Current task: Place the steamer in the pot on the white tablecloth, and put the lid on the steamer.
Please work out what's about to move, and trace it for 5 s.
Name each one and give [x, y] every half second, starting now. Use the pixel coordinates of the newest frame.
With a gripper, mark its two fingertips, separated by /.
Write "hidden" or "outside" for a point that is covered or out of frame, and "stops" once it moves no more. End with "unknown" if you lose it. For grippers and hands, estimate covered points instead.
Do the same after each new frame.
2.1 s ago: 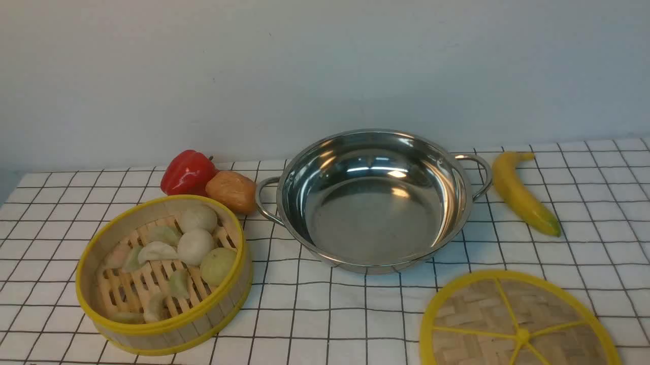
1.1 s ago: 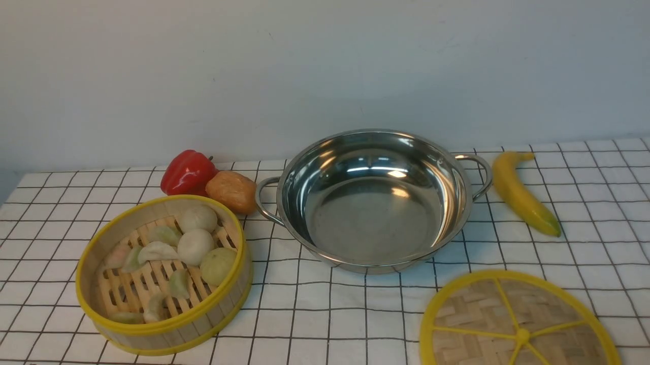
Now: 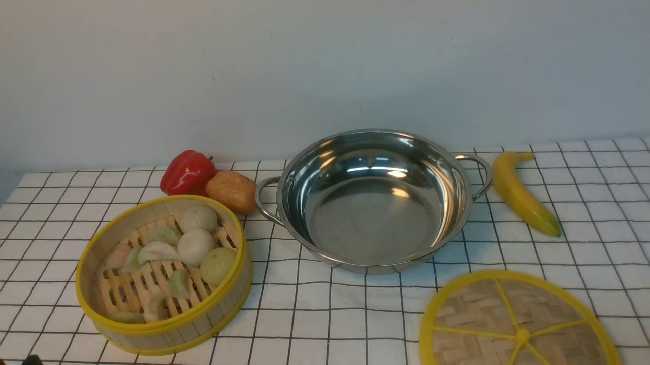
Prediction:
robot's left gripper: outside outside/[57, 362] outside/[67, 356] outside outside [7, 106]/[37, 103] [177, 105]/[193, 96] [32, 234]/[62, 231] outside [33, 237]/[53, 230] [46, 241]/[65, 235]

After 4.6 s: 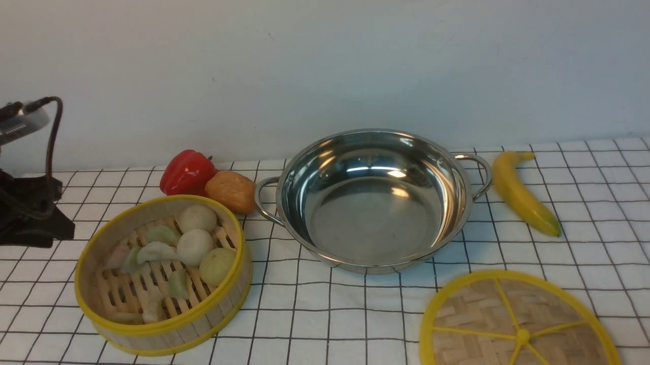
bamboo steamer with dumplings: [164, 275] [164, 275] [164, 275] [163, 275] [162, 277] [150, 281] [127, 249] [135, 181] [254, 156] [358, 142] [364, 173]
robot's left gripper: [50, 238]/[69, 232] [46, 244]/[66, 238] [62, 260]/[83, 256] [67, 266]/[88, 263] [81, 282]/[95, 280] [74, 284]/[78, 284] [25, 257]/[30, 257] [38, 169]/[43, 169] [185, 132]/[190, 132] [285, 128]/[289, 128] [290, 156]/[294, 156]

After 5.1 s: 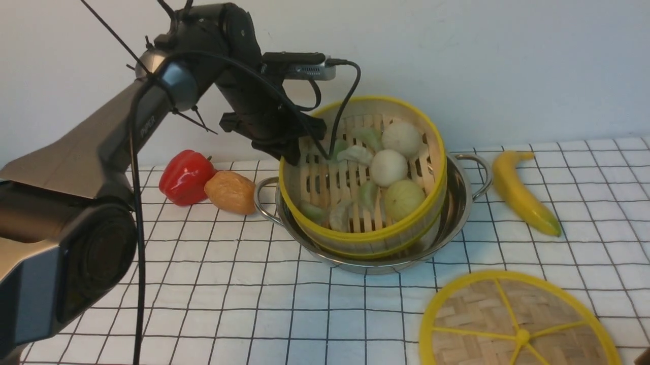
bamboo steamer with dumplings: [363, 178] [369, 185] [374, 191] [373, 194] [371, 198] stops
robot's left gripper: [295, 160]/[298, 160] [305, 173]/[309, 173] [306, 179]/[310, 179] [307, 183]/[311, 183] [303, 179]/[316, 180] [296, 142]/[314, 144] outside outside outside outside outside
robot's right gripper: outside outside outside [649, 364]/outside outside outside outside outside [625, 112]/[643, 116] [564, 266]/[585, 259] [541, 307]/[562, 299]

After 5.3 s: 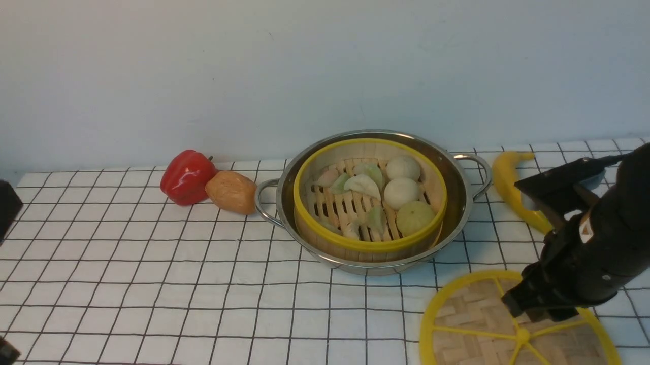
woven lid with yellow rim: [521, 341] [521, 341] [521, 341] [523, 342] [535, 342] [497, 252] [415, 155] [389, 154] [387, 173] [380, 184] [377, 192]
robot's left gripper: [3, 191]/[4, 192] [25, 211]/[27, 212] [27, 214]/[29, 215] [27, 215]/[30, 216] [28, 217]/[32, 218] [28, 217]/[32, 218] [29, 217]/[32, 219] [31, 221]/[34, 222] [46, 257]/[49, 258] stops
robot's right gripper: [531, 306]/[552, 298] [516, 325]/[536, 318] [513, 338]/[532, 331] [518, 335]/[529, 331] [540, 338]/[551, 333] [511, 215]/[523, 211] [416, 122]/[426, 119] [391, 129]/[401, 127] [389, 144]/[398, 141] [381, 155]/[390, 153] [376, 171]/[384, 168]

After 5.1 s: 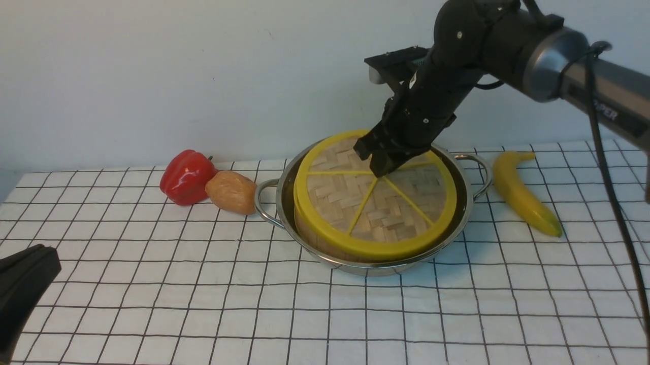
robot's left gripper: [46, 258]/[49, 259] [47, 258]/[50, 259] [61, 259]/[64, 260] [61, 259]/[64, 260] [61, 259]/[64, 260] [61, 259]/[64, 260] [54, 240]/[57, 241] [40, 217]/[45, 218] [38, 216]/[46, 219] [37, 216]/[49, 220] outside
robot's right gripper: [375, 170]/[383, 167] [369, 155]/[378, 153] [370, 156]/[378, 153] [369, 164]/[377, 162] [369, 164]/[377, 161] [360, 169]/[387, 161] [425, 1]/outside outside outside outside outside

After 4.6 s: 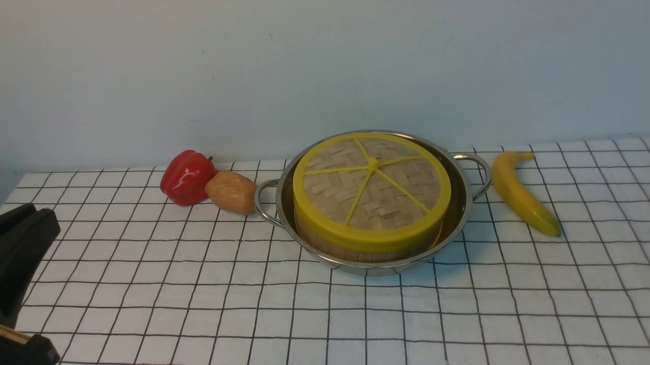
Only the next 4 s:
robot's left gripper: [37, 216]/[50, 220] outside outside/[12, 356] outside/[13, 353] outside/[15, 353] stops

